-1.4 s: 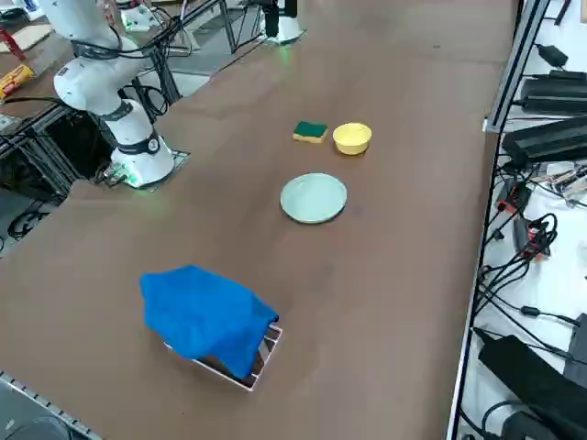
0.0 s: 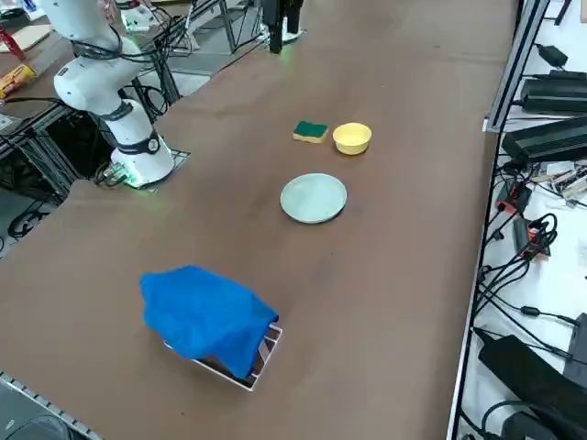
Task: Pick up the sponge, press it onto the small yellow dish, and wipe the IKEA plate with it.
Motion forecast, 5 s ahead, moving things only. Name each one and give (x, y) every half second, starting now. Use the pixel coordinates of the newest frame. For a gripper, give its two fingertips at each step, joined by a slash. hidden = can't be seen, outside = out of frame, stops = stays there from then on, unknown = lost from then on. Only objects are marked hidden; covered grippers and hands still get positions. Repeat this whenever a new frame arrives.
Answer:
gripper: (275, 52)/(293, 34) (296, 83)/(310, 65) (302, 97)/(318, 81) (306, 108)/(321, 92) (308, 120)/(326, 105) (309, 123)/(328, 109) (313, 114)/(330, 101) (315, 121)/(330, 107) (312, 124)/(326, 111) (309, 129)/(321, 116) (309, 130)/(320, 116)

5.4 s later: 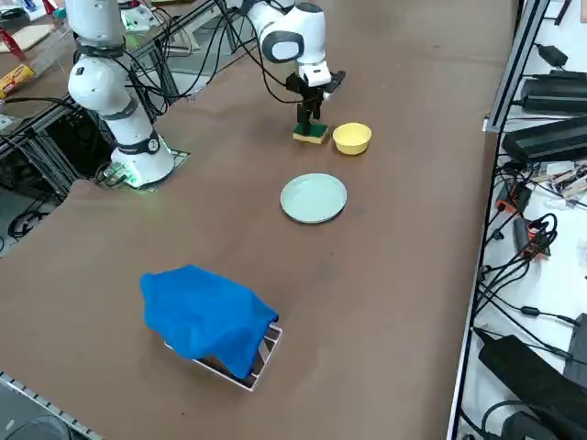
green and yellow sponge: (310, 132) (310, 132) (310, 132) (309, 132) (309, 133) (308, 133) (309, 133) (309, 133) (310, 130) (313, 124) (316, 118)
gripper: (306, 133)/(317, 119) (305, 137)/(316, 123) (304, 138)/(314, 124) (302, 140)/(312, 126) (301, 140)/(312, 126) (300, 141)/(311, 127) (301, 142)/(311, 128) (303, 140)/(310, 132) (305, 139)/(309, 134) (307, 136)/(311, 130) (312, 125)/(316, 119)

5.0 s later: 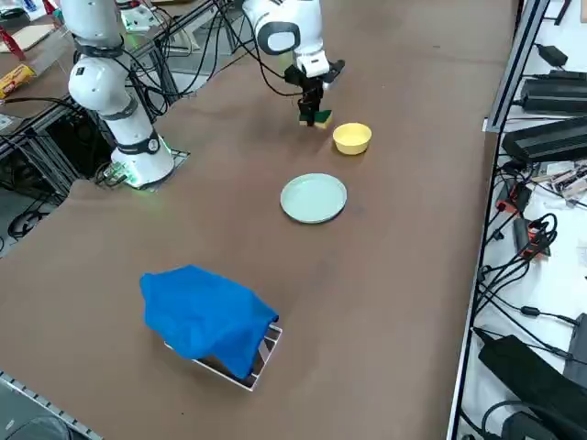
green and yellow sponge: (316, 118) (322, 115) (329, 112) (336, 109) (336, 116) (336, 123) (344, 123) (342, 125) stops
gripper: (312, 125)/(316, 119) (320, 114)/(324, 108) (330, 108)/(333, 102) (332, 116)/(336, 110) (333, 121)/(338, 114) (331, 130)/(335, 123) (339, 130)/(343, 124) (337, 132)/(341, 125) (329, 132)/(333, 126) (329, 132)/(334, 125) (334, 132)/(339, 125)

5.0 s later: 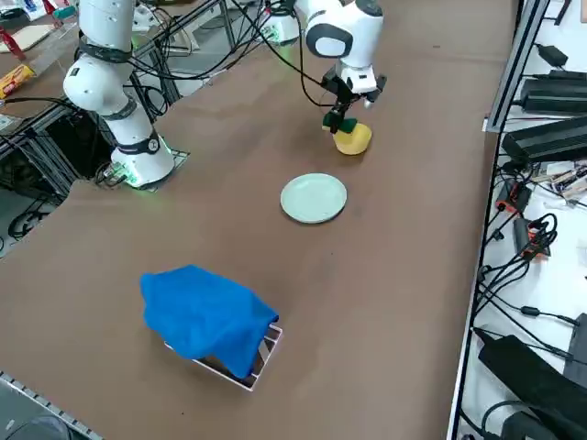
green and yellow sponge: (339, 125) (342, 128) (343, 129) (345, 130) (347, 131) (347, 132) (347, 132) (348, 129) (349, 126) (352, 124) (354, 121)
gripper: (334, 132)/(339, 125) (336, 135)/(341, 128) (336, 136)/(341, 129) (339, 137)/(344, 130) (341, 138)/(346, 131) (341, 139)/(346, 132) (341, 140)/(345, 133) (342, 139)/(346, 132) (344, 133)/(348, 126) (346, 128)/(350, 121) (346, 128)/(351, 120)

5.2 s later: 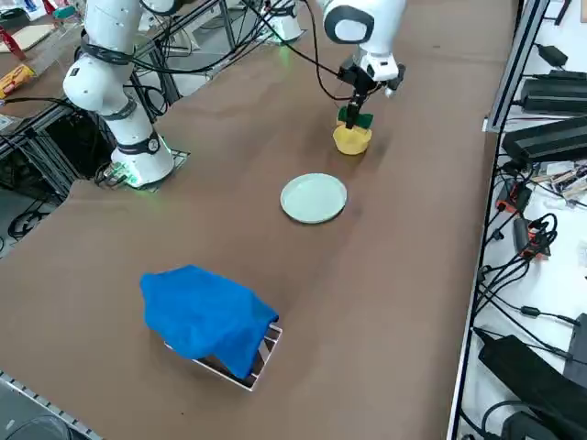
green and yellow sponge: (355, 120) (350, 130) (346, 140) (339, 150) (328, 162) (318, 173) (310, 182) (308, 189) (305, 196) (304, 200) (311, 201)
gripper: (350, 127)/(353, 120) (351, 128)/(354, 120) (343, 143)/(346, 136) (336, 159)/(339, 151) (325, 171)/(328, 163) (311, 179)/(315, 171) (305, 190)/(309, 181) (305, 198)/(309, 190) (301, 202)/(305, 194) (297, 210)/(301, 202) (302, 214)/(305, 205)

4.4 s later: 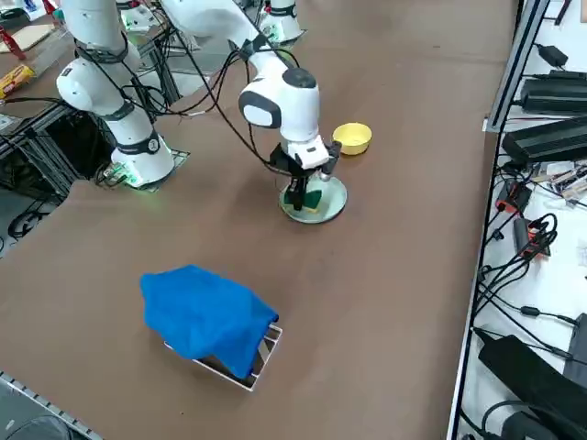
green and yellow sponge: (303, 200) (310, 201) (317, 202) (320, 200) (321, 195) (321, 190) (318, 191) (313, 196) (308, 202) (318, 195) (322, 191)
gripper: (298, 208)/(302, 199) (299, 214)/(303, 205) (312, 214)/(315, 205) (320, 205)/(322, 197) (323, 198)/(325, 189) (320, 196)/(322, 188) (313, 196)/(315, 187) (303, 204)/(306, 195) (305, 210)/(307, 201) (316, 207)/(318, 198) (320, 197)/(323, 189)

